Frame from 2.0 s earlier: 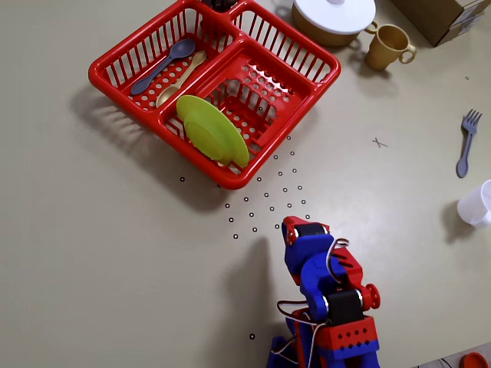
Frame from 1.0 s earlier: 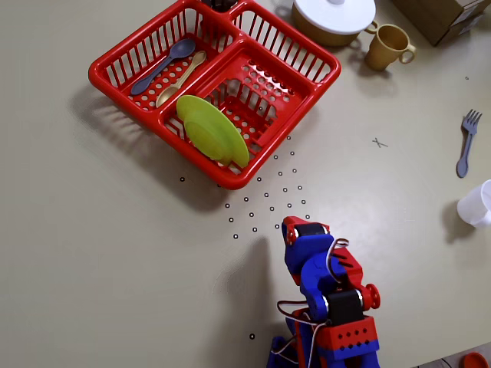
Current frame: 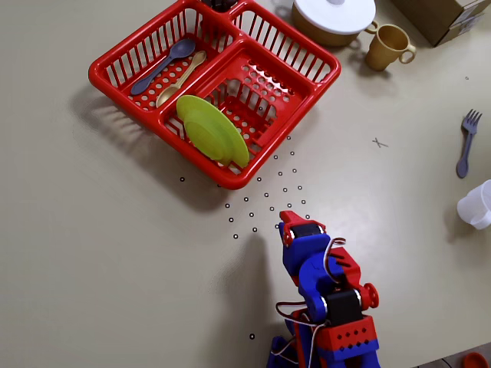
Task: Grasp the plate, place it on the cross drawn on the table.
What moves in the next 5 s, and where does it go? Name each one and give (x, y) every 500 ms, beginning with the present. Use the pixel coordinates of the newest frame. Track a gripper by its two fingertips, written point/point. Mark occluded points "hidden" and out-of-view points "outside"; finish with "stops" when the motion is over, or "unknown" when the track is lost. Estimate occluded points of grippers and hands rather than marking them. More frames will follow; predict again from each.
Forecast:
green plastic plate: (213, 131) (213, 131) (213, 131) (213, 131) (212, 131) (211, 131) (210, 129) (208, 123) (203, 105) (216, 78) (285, 92)
red and blue gripper: (282, 212)/(280, 225) (275, 166)/(268, 195) (269, 120)/(256, 166) (258, 117)/(238, 155) (247, 124)/(226, 151) (236, 125)/(221, 145) (228, 131)/(221, 142) (222, 127)/(218, 134) (217, 109)/(212, 116) (232, 87)/(226, 98) (303, 97)/(300, 110)

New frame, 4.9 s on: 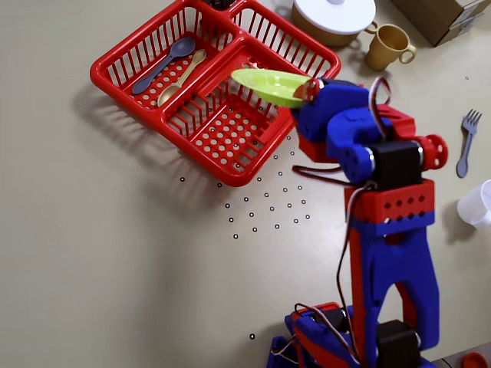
green plastic plate: (276, 87) (320, 111) (363, 135) (373, 145) (372, 142) stops
red and blue gripper: (295, 94)/(292, 107) (334, 113)/(332, 123) (373, 133)/(372, 140) (381, 141)/(381, 149) (376, 143)/(375, 158) (366, 141)/(363, 157) (334, 143)/(330, 154) (299, 161)/(294, 168) (285, 192)/(281, 197) (282, 207)/(278, 212) (278, 222)/(275, 228)

